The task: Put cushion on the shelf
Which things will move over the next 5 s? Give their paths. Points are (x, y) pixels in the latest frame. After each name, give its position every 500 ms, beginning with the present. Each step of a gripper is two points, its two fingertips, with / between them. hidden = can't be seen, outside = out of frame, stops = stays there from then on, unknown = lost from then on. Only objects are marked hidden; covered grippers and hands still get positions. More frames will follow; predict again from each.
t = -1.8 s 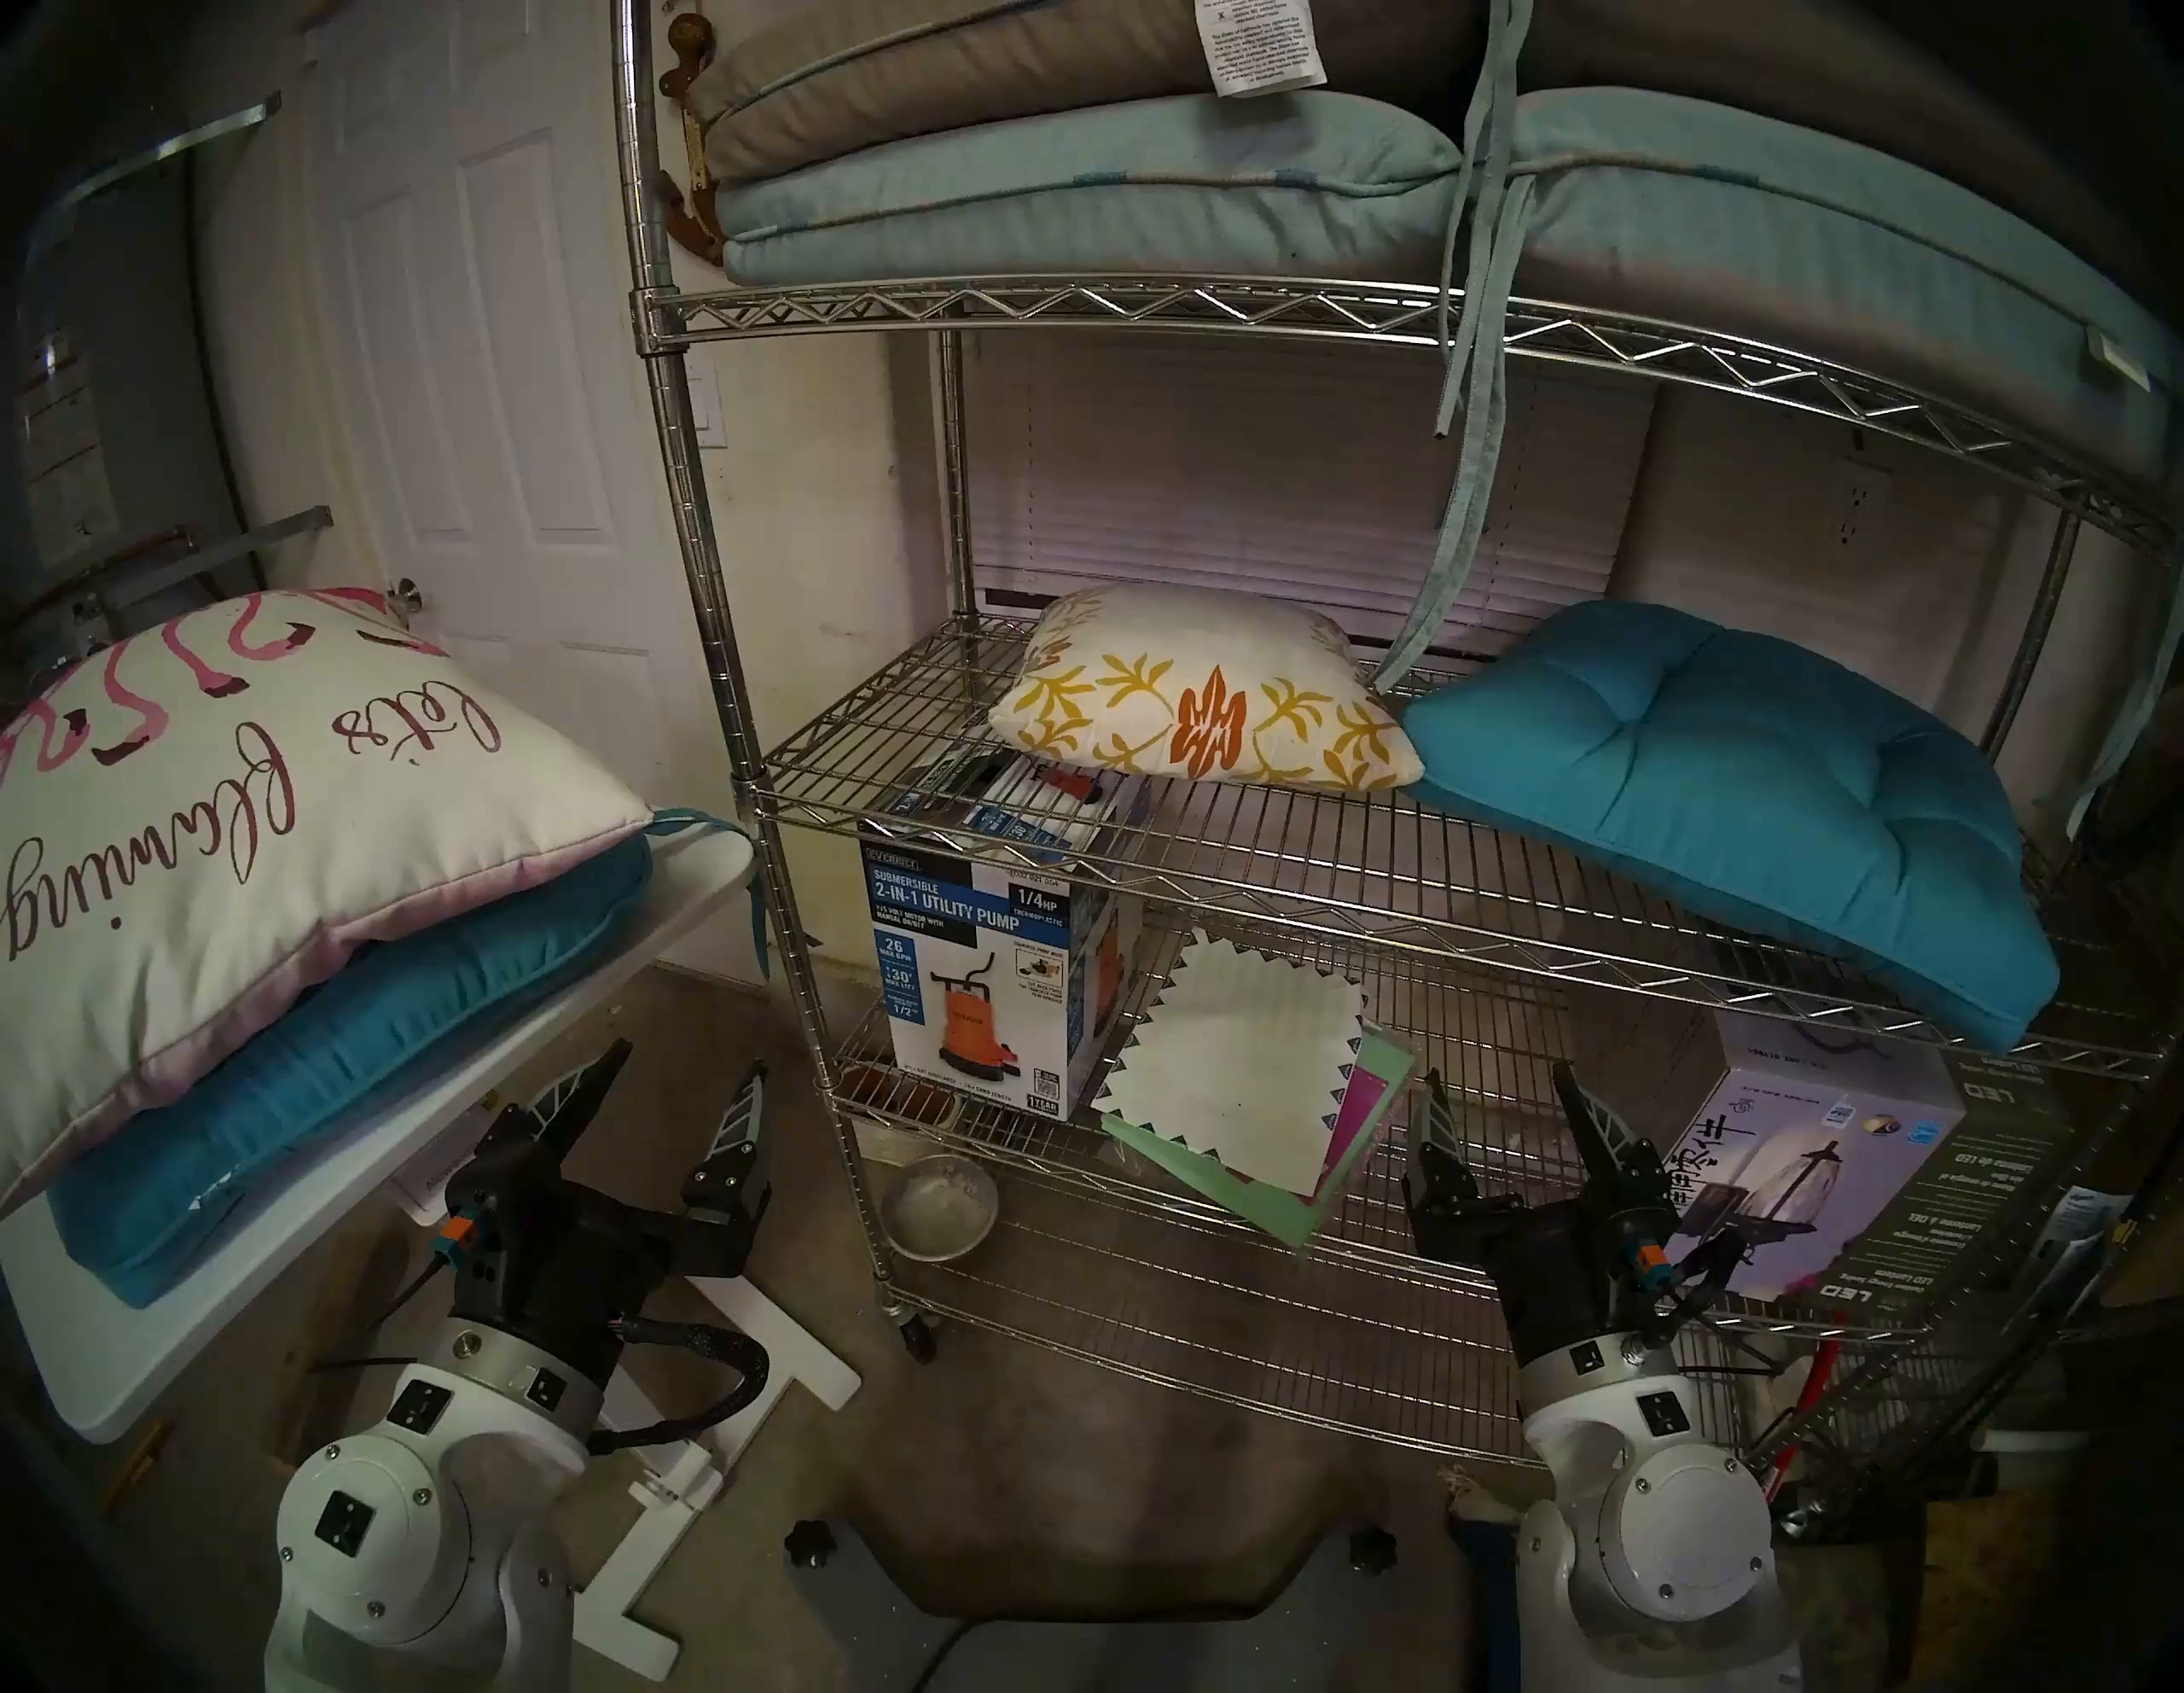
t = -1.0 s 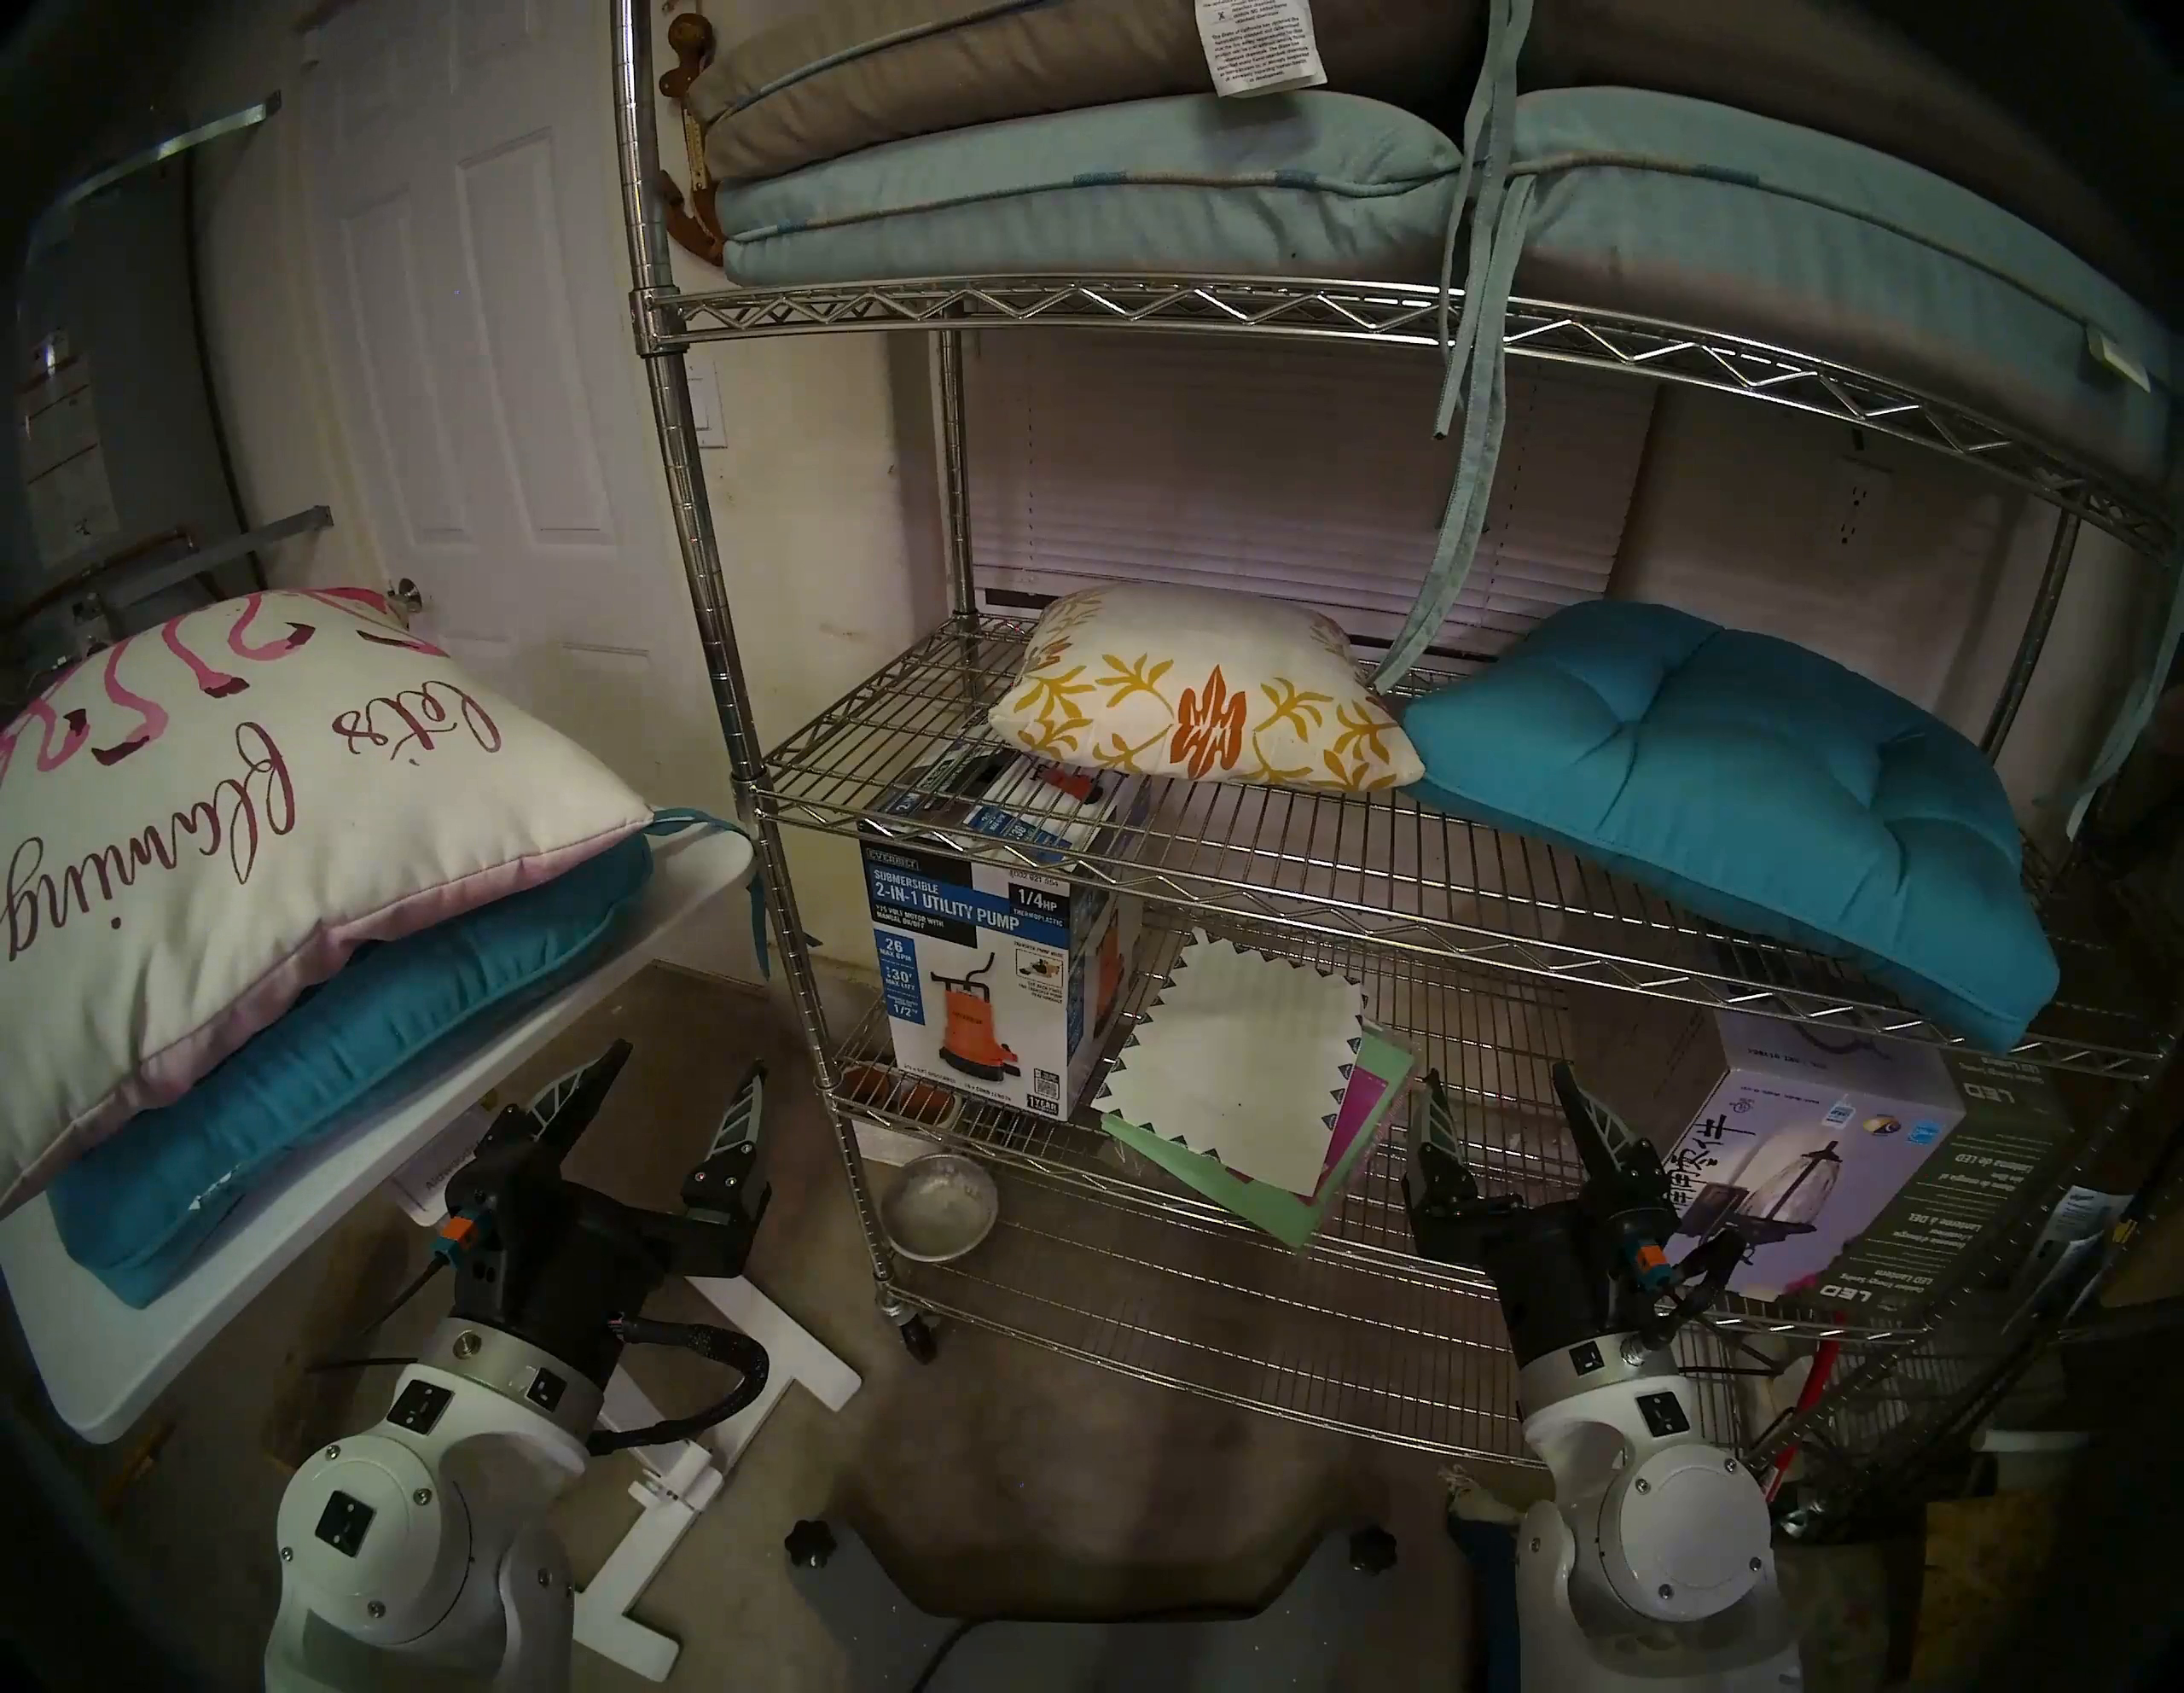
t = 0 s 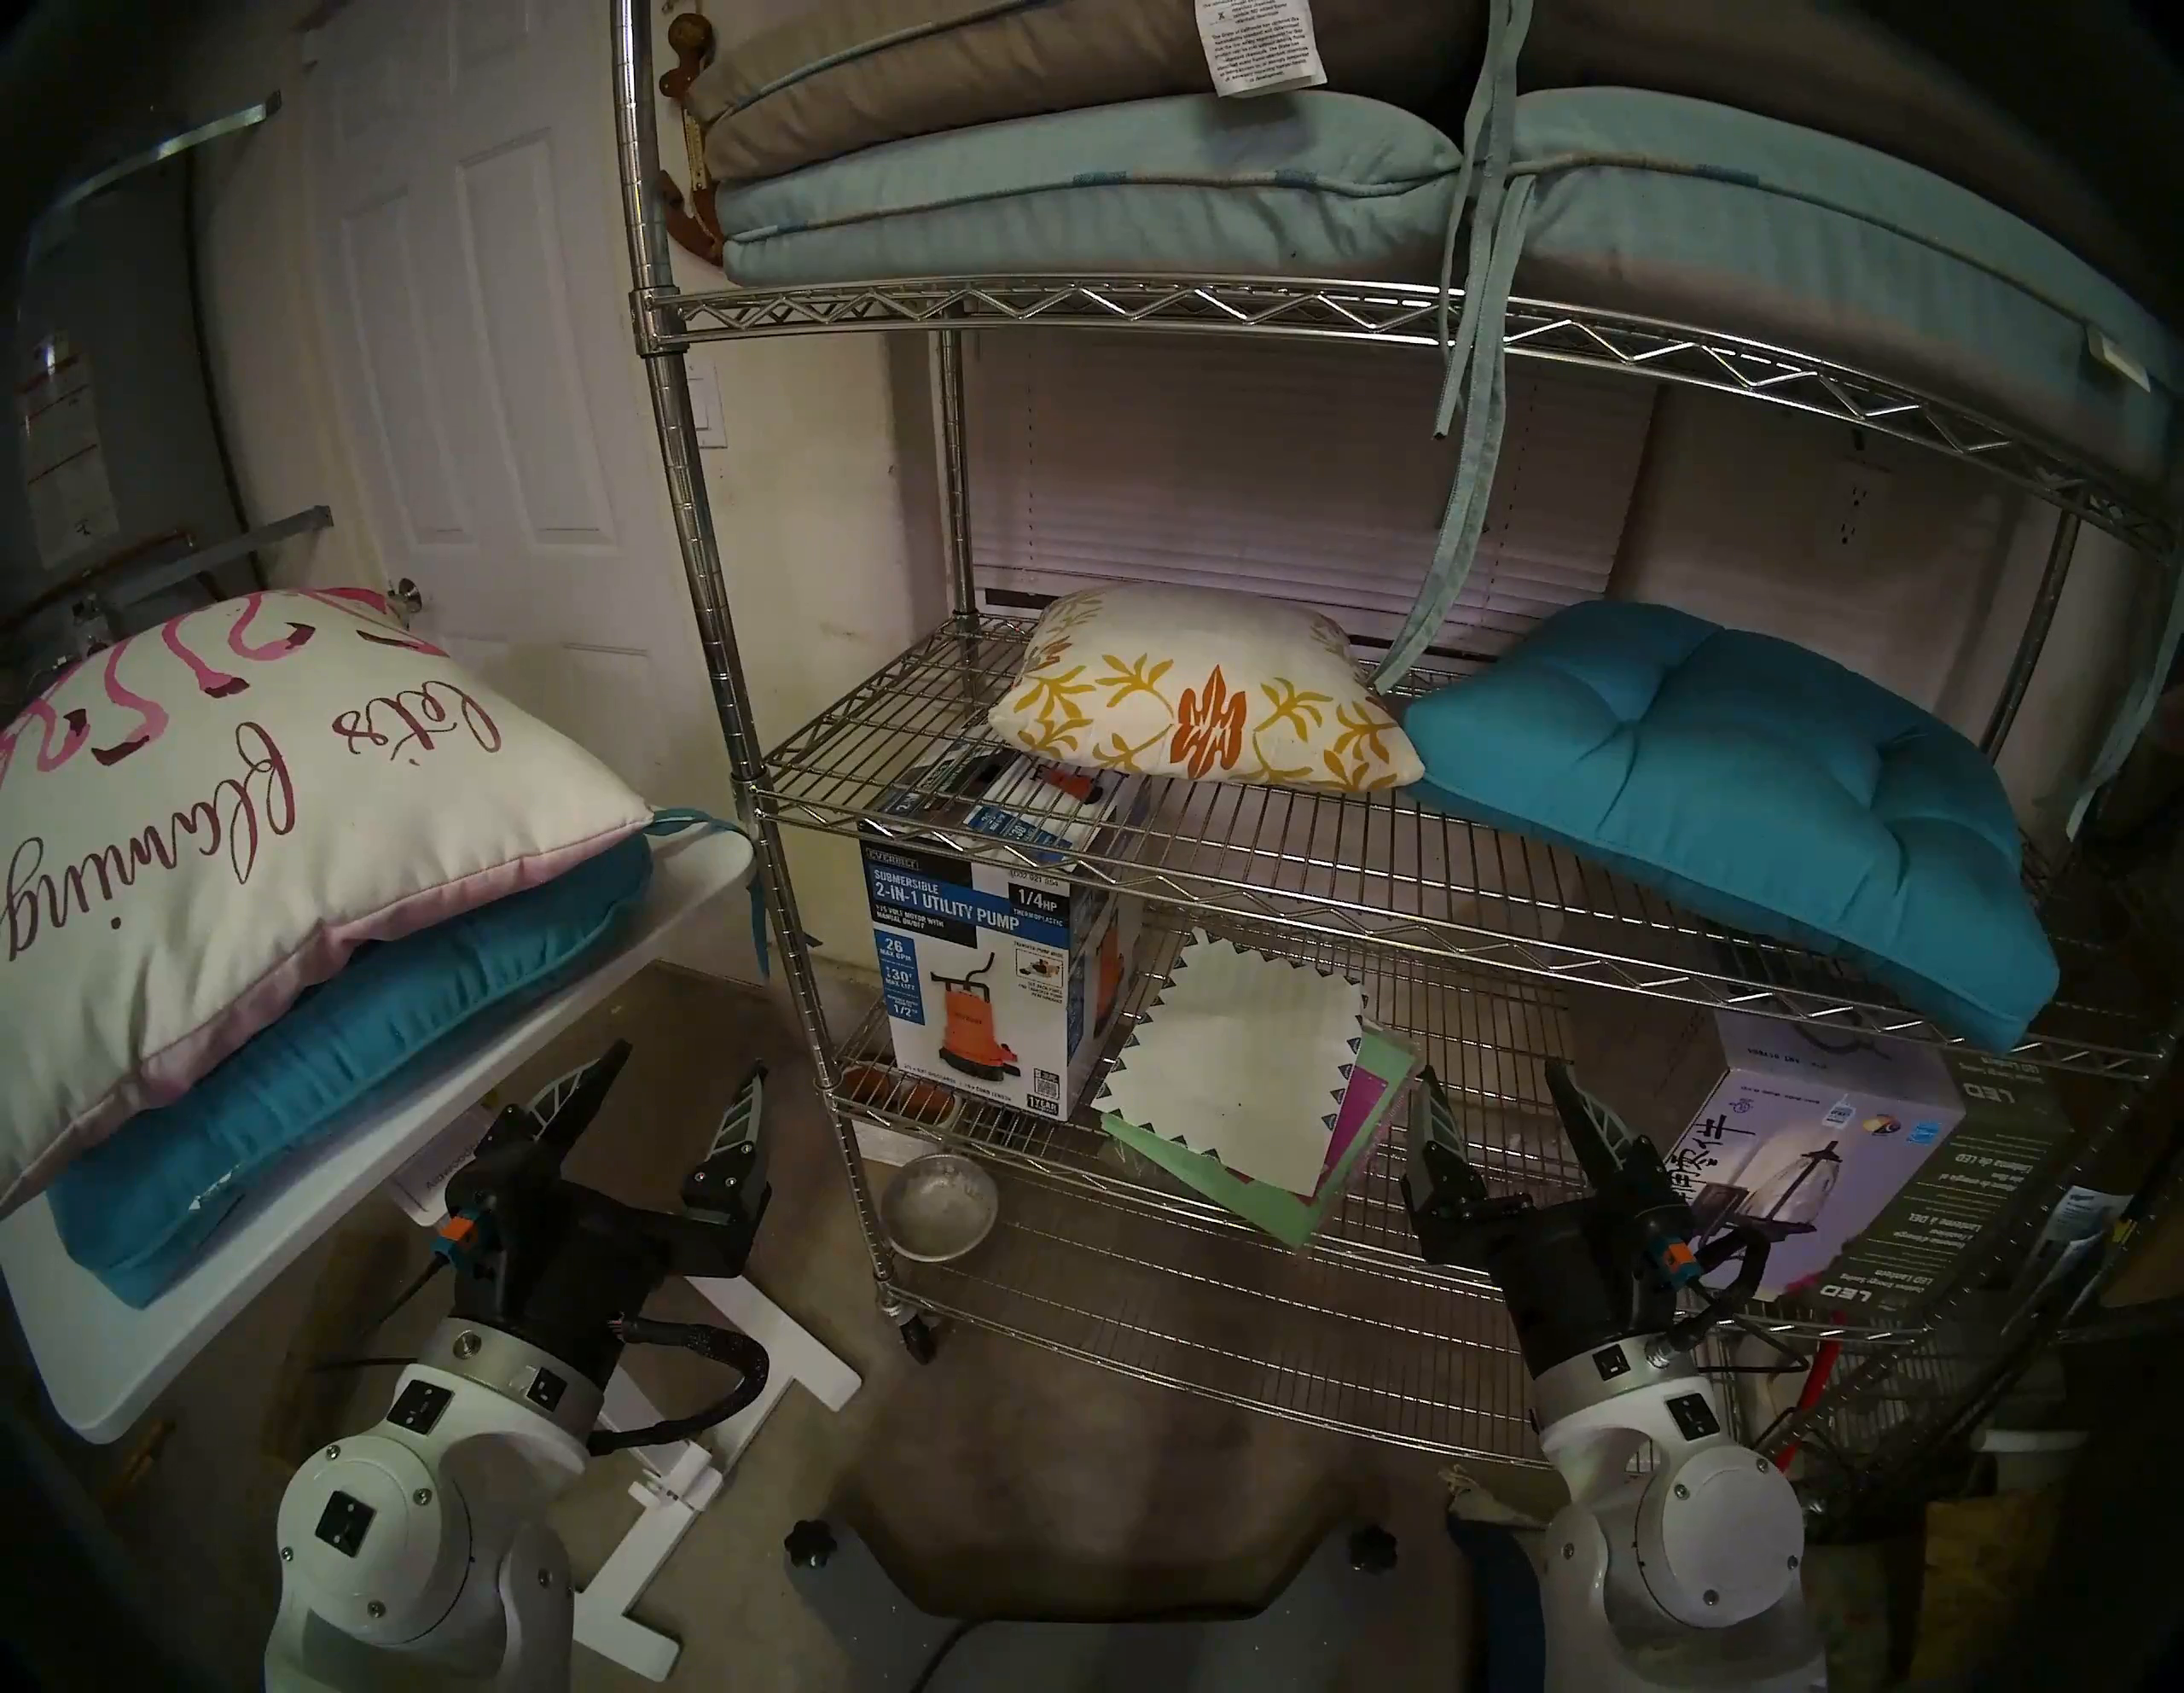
robot's right gripper: (1544, 1074)/(1428, 1073) (1502, 1016)/(1392, 1007) (1438, 962)/(1346, 935) (1369, 912)/(1292, 865) (1304, 859)/(1239, 796) (1242, 835)/(1176, 771) (1225, 821)/(1163, 755) (1229, 787)/(1185, 709) (1180, 755)/(1146, 669) (1193, 745)/(1146, 663) (1241, 711)/(1173, 643)

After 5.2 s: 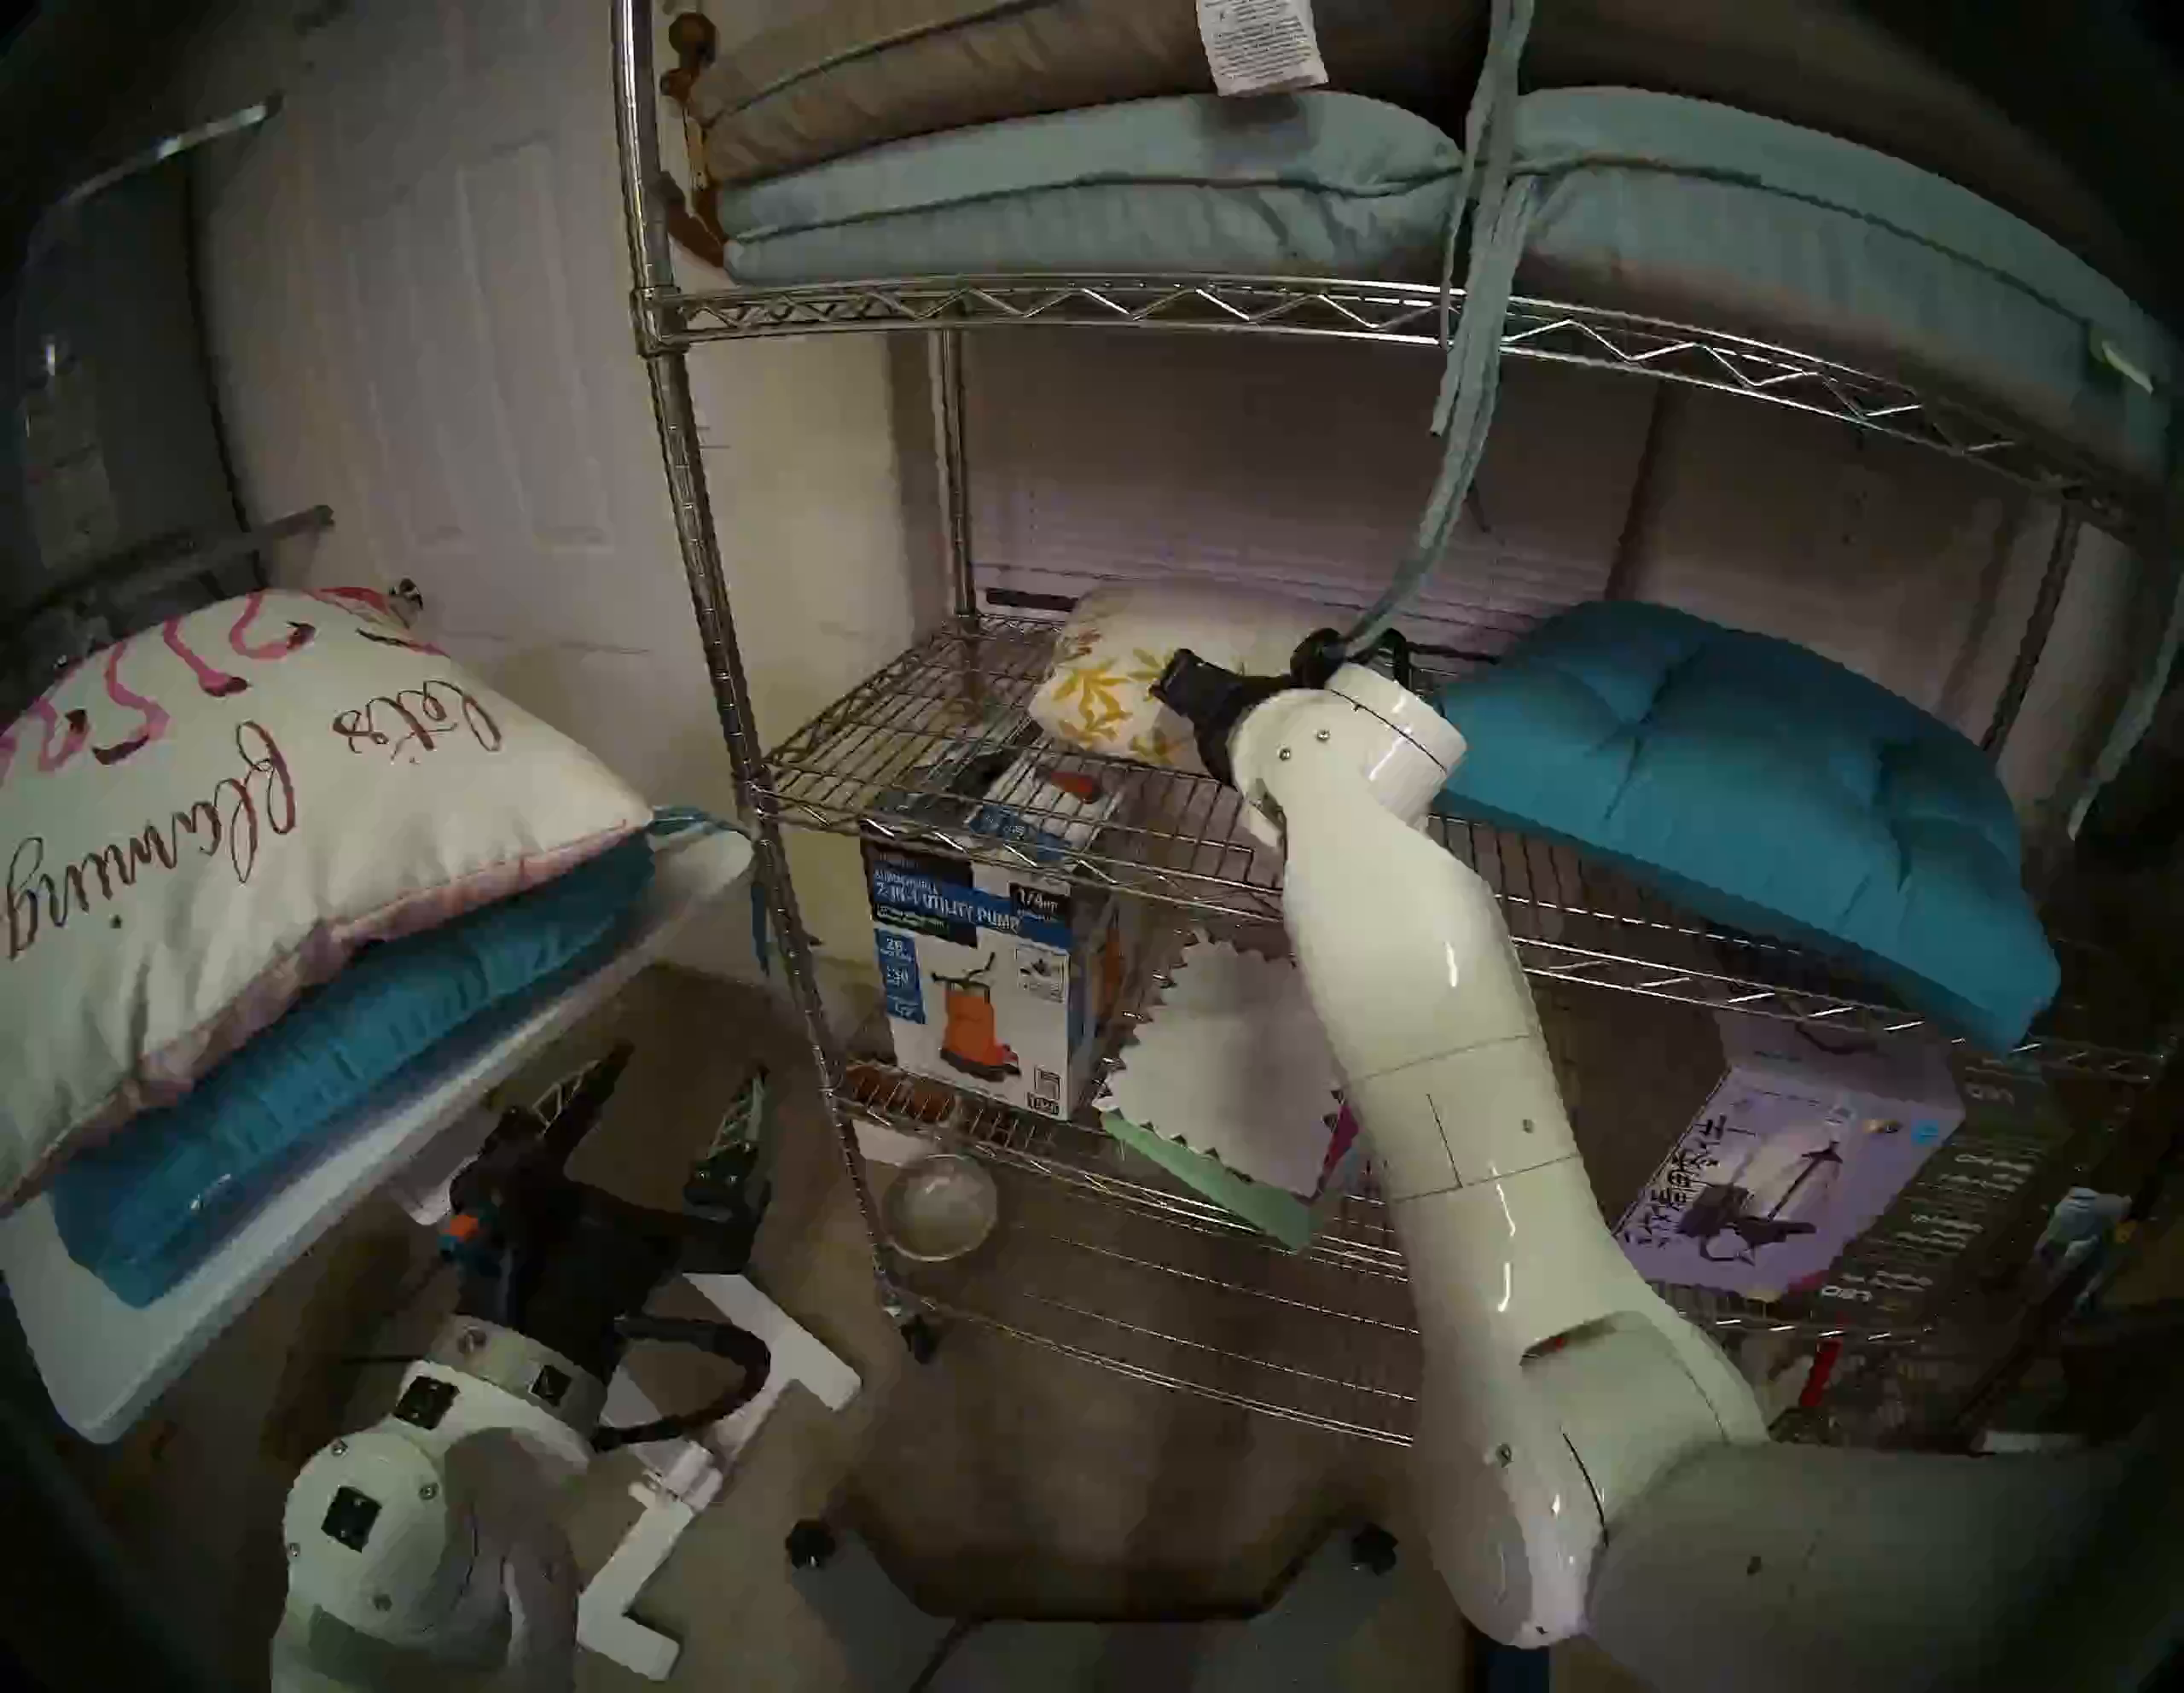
floral print cushion: (1222, 676) (1222, 668) (1261, 652) (1358, 633) (1501, 620) (1645, 608) (1694, 642) (1738, 671) (1755, 679) stops
teal tufted cushion: (1754, 795) (1754, 795) (1754, 795) (1754, 798) (1754, 805) (1754, 812) (1790, 829) (1820, 843) stops
robot's right gripper: (1244, 737)/(1170, 679) (1237, 730)/(1162, 678) (1212, 680)/(1210, 678) (1321, 598)/(1318, 596) (1480, 514)/(1478, 512) (1683, 670)/(1681, 667) (1810, 739)/(1808, 736) (1895, 761)/(1893, 758) (1936, 763)/(1907, 731) (2001, 788)/(1943, 720) (2004, 807)/(1948, 736)

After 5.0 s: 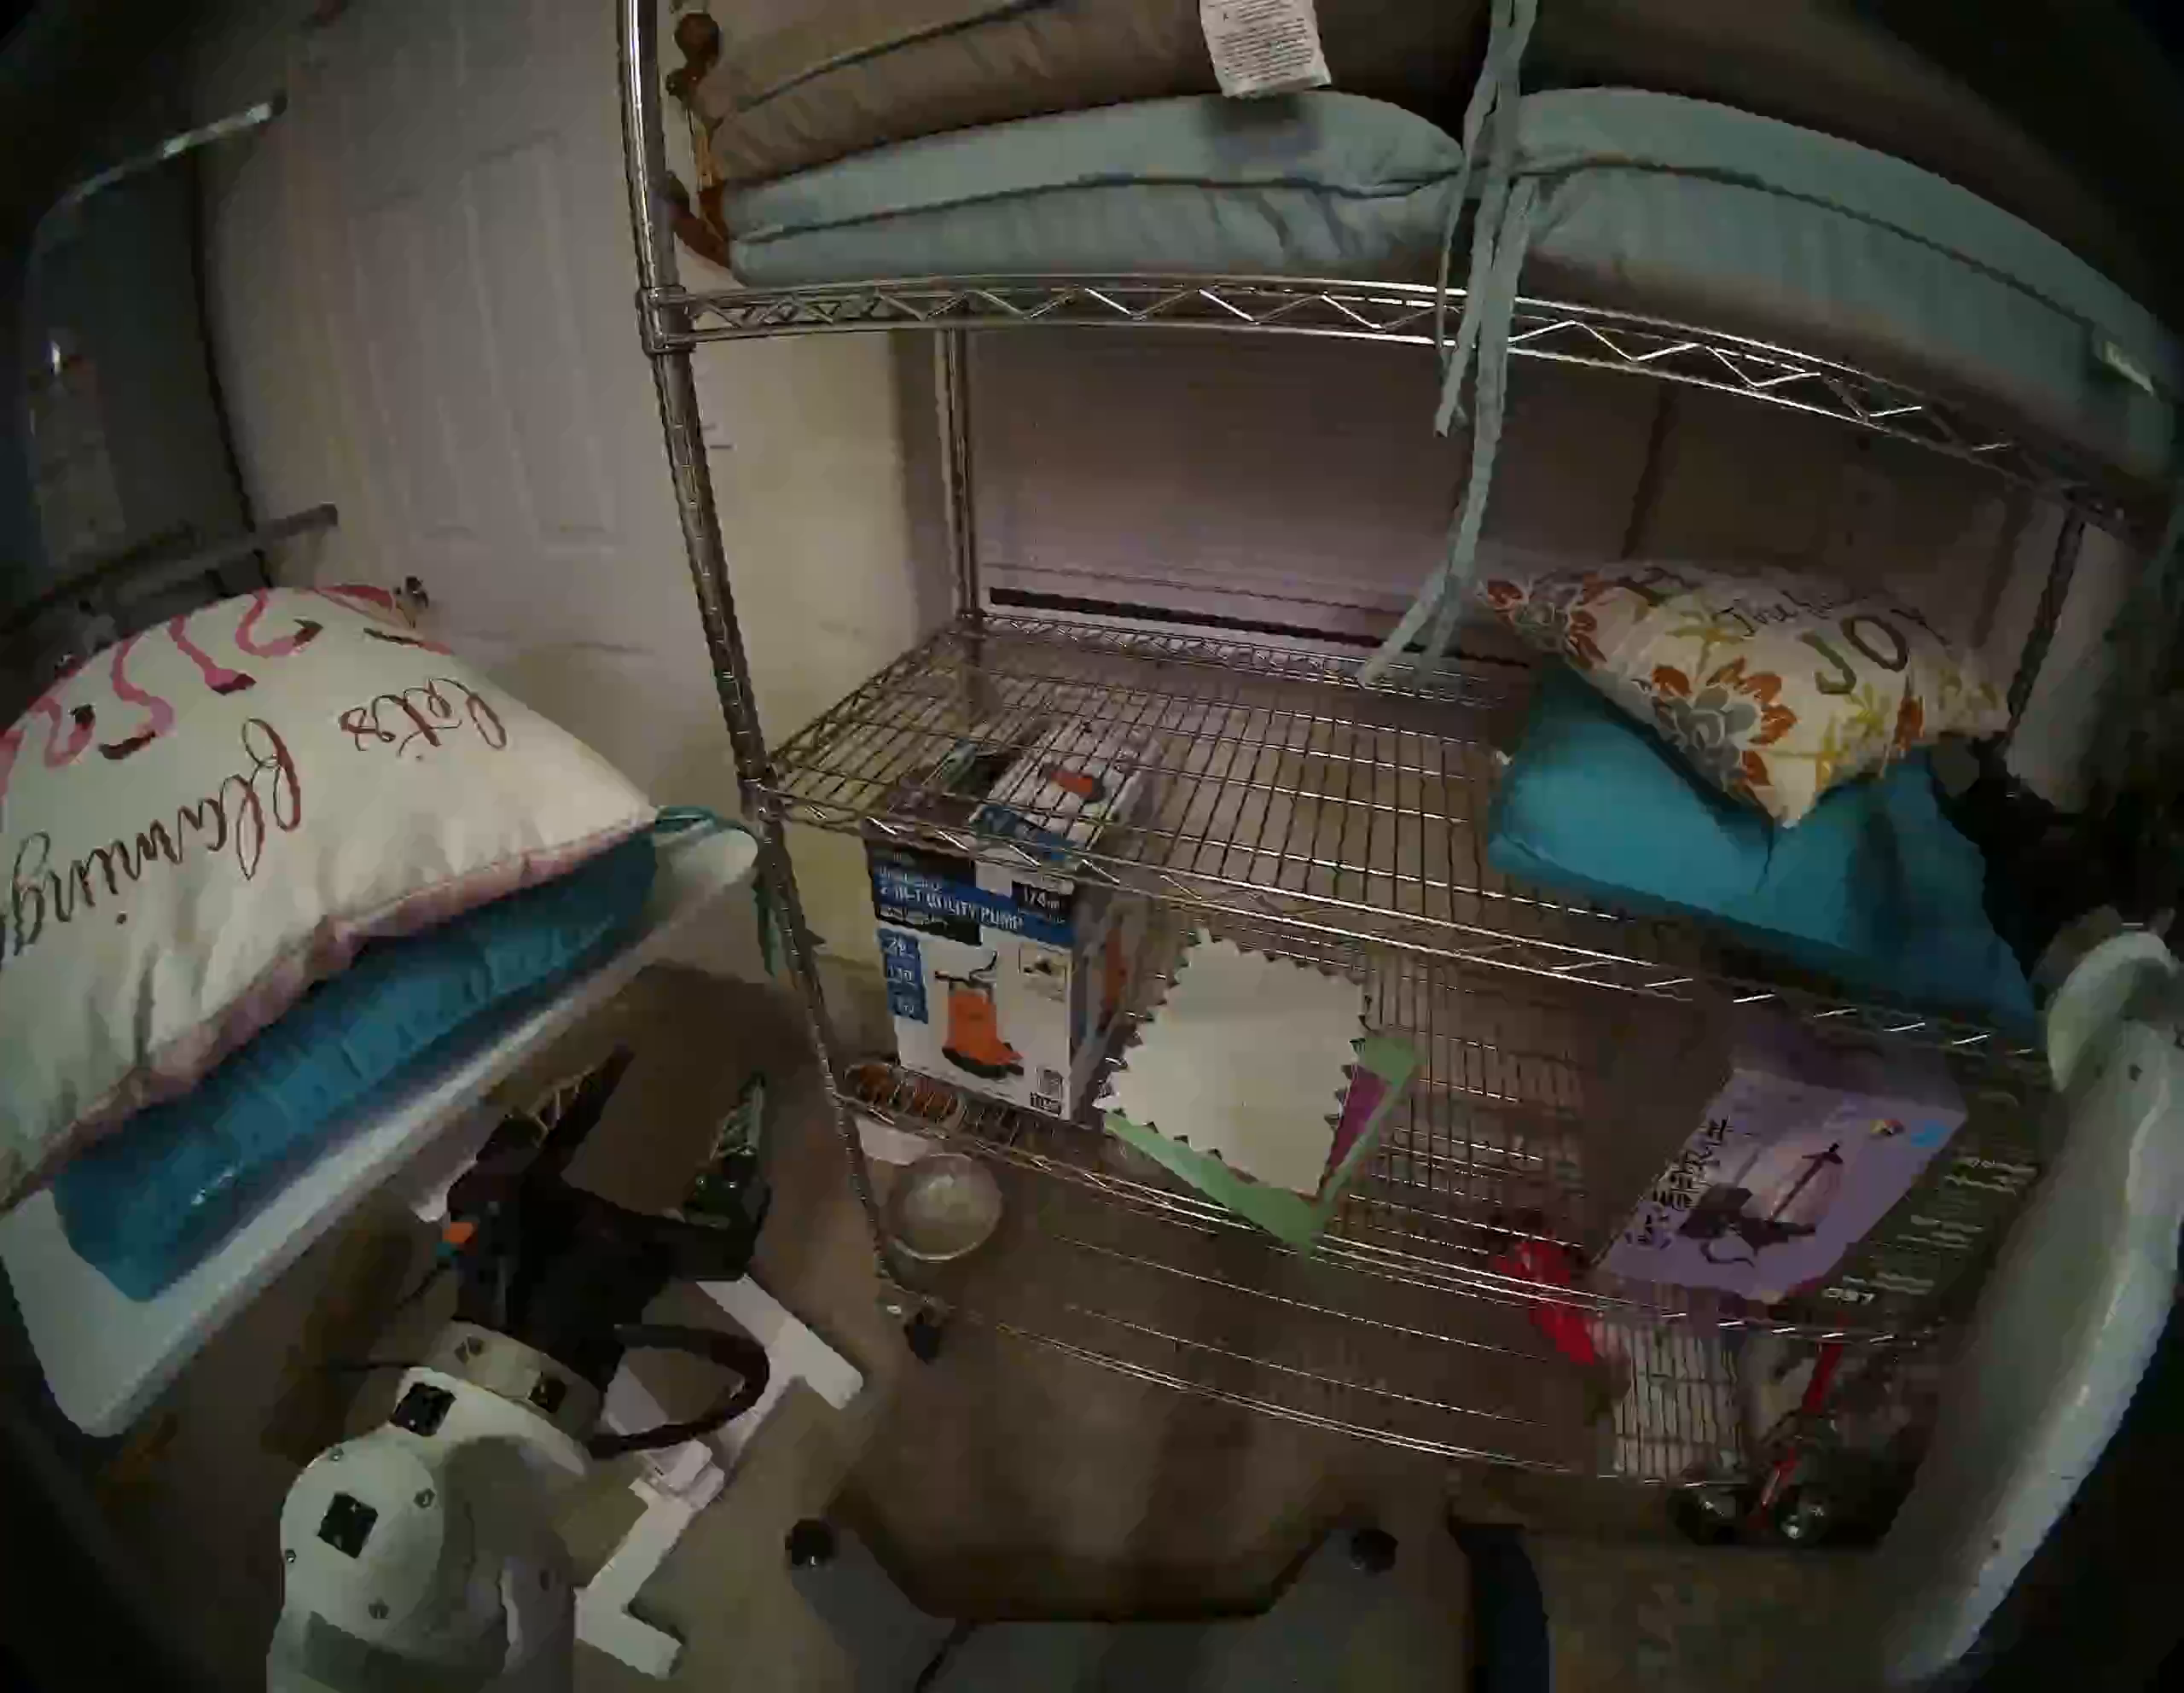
robot's left gripper: (619, 1051)/(749, 1065) (619, 1052)/(749, 1065) (619, 1052)/(749, 1066) (619, 1052)/(749, 1066) (619, 1052)/(749, 1066) (619, 1052)/(749, 1066) (619, 1052)/(749, 1066) (619, 1052)/(749, 1066) (682, 1034)/(821, 1066) (742, 1116)/(882, 1174) (666, 1163)/(804, 1234)
robot's right gripper: (2004, 807)/(1948, 736) (2023, 819)/(1974, 745) (2033, 860)/(1993, 787) stops

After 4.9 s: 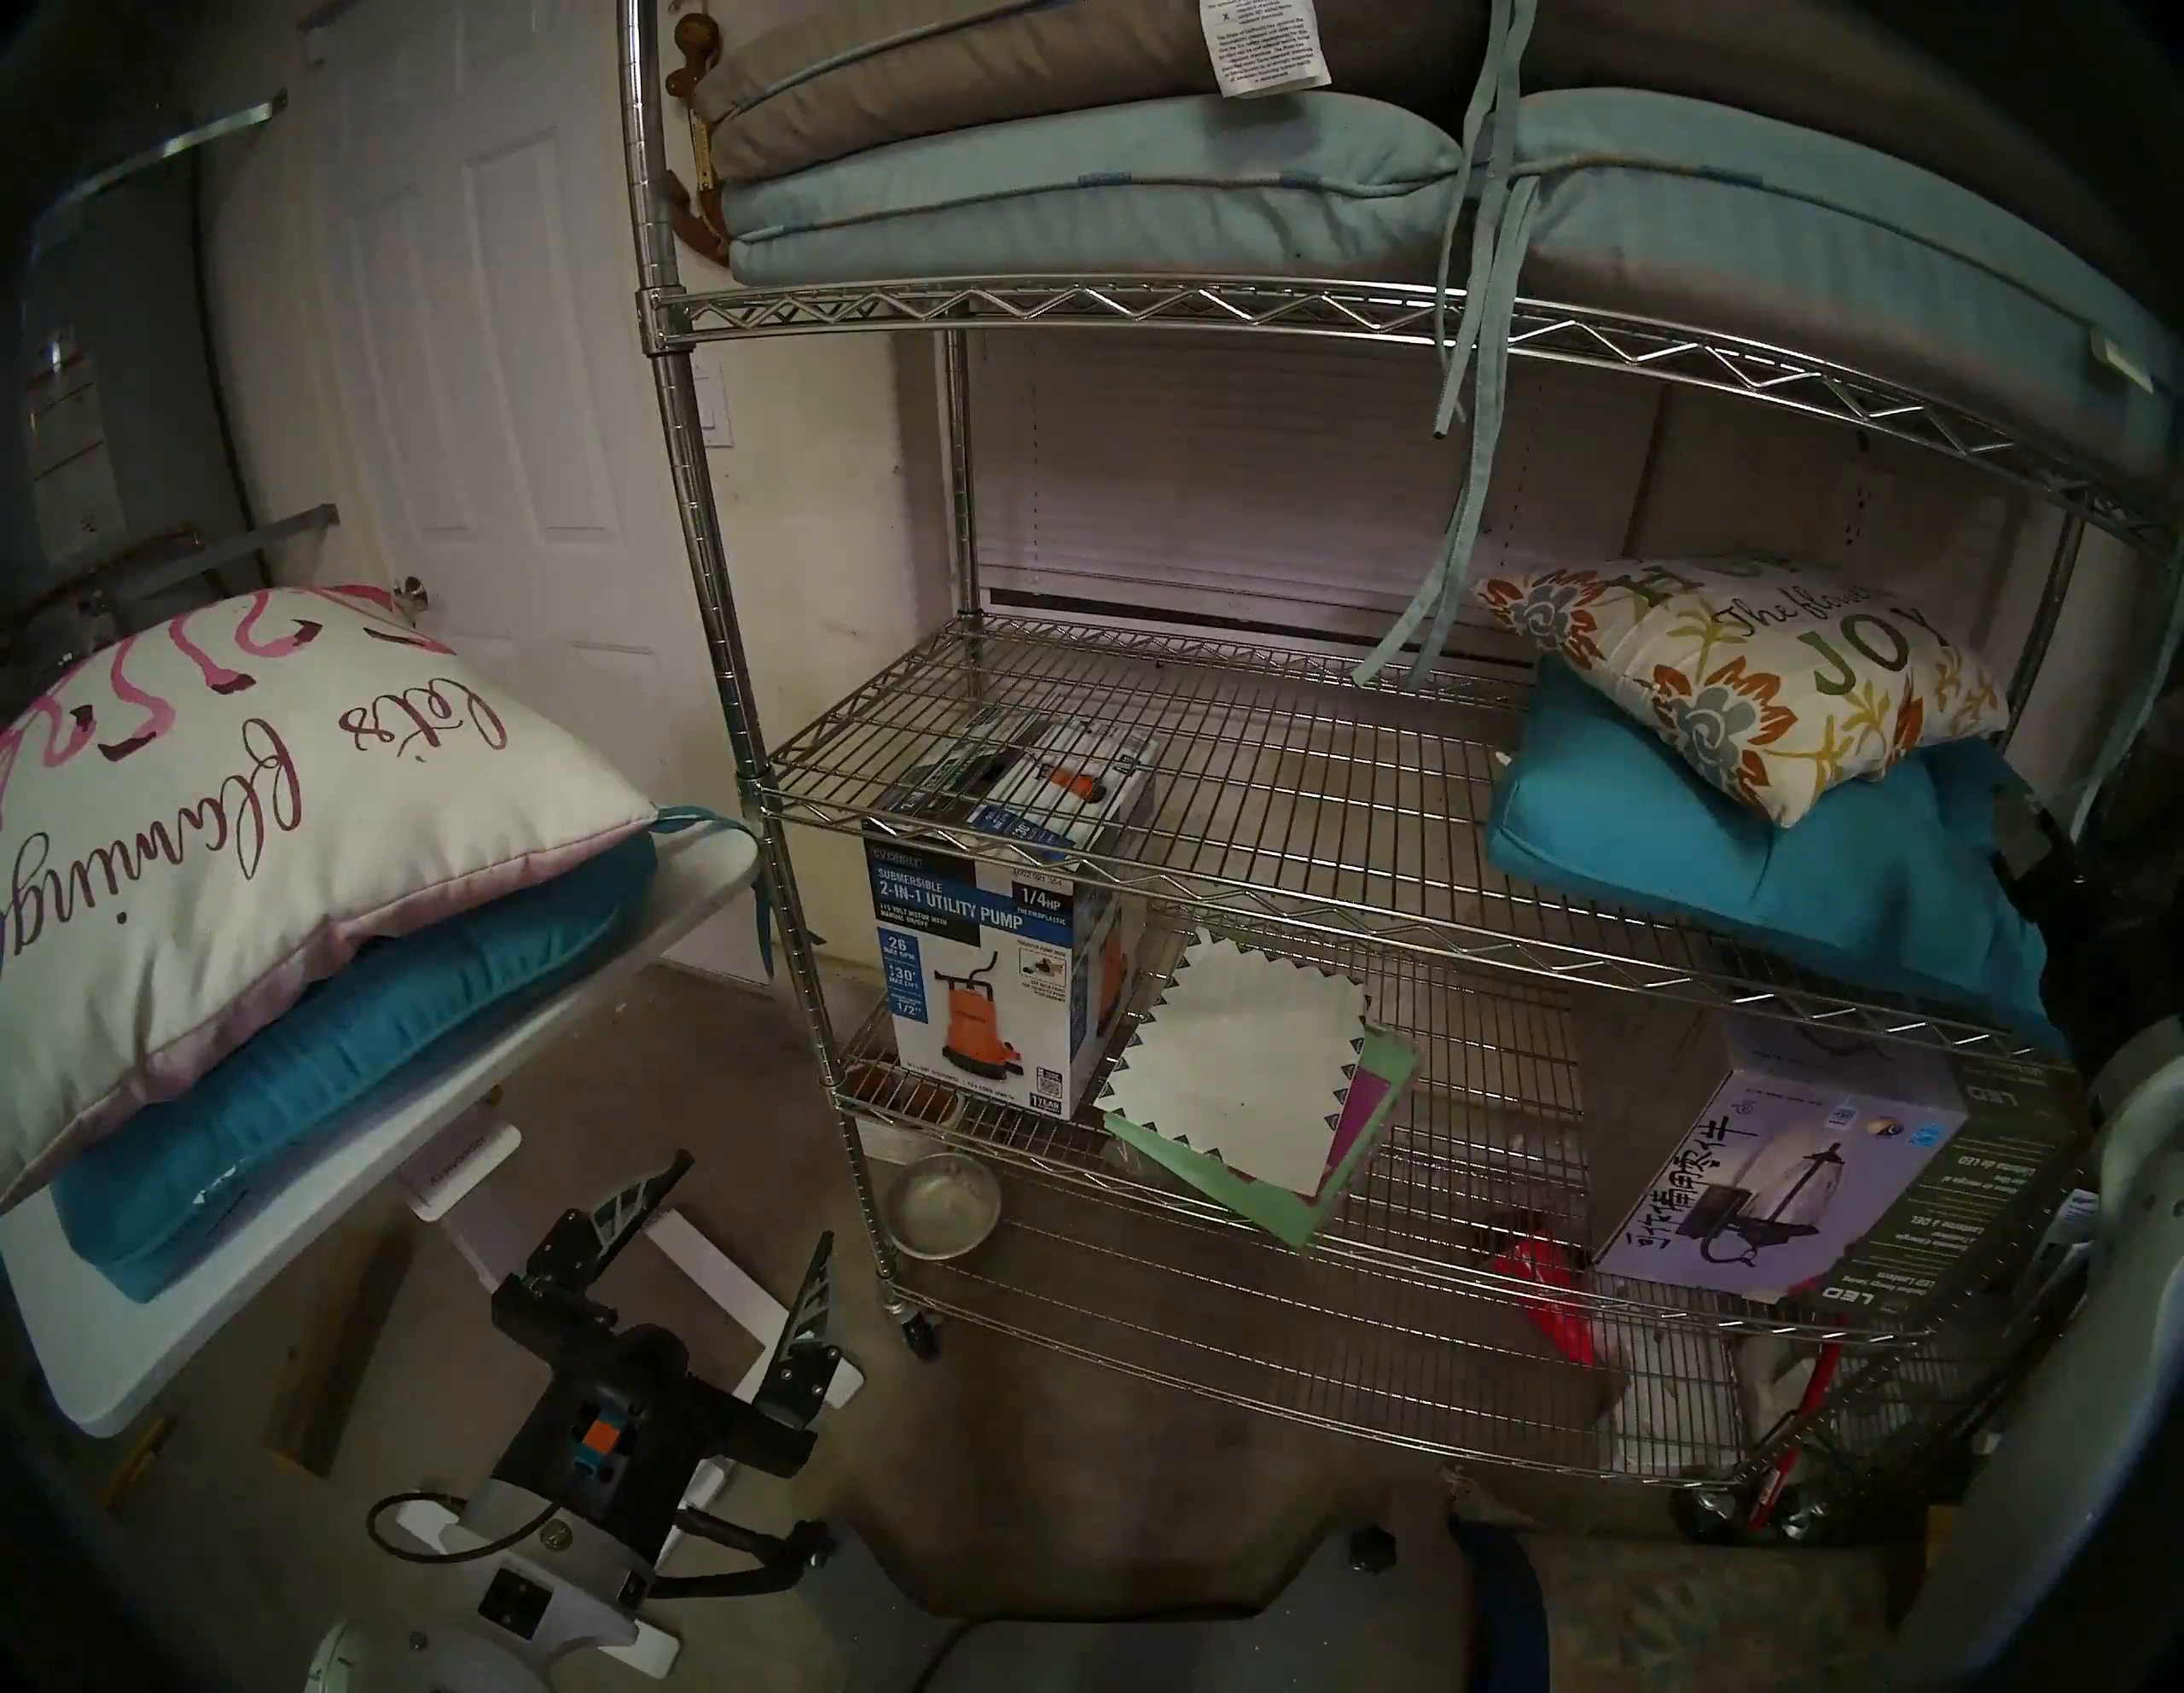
robot's left gripper: (687, 1158)/(826, 1226) (576, 1174)/(716, 1248) (461, 1177)/(603, 1256) (332, 1178)/(472, 1262) (176, 1146)/(270, 1247) outside stops

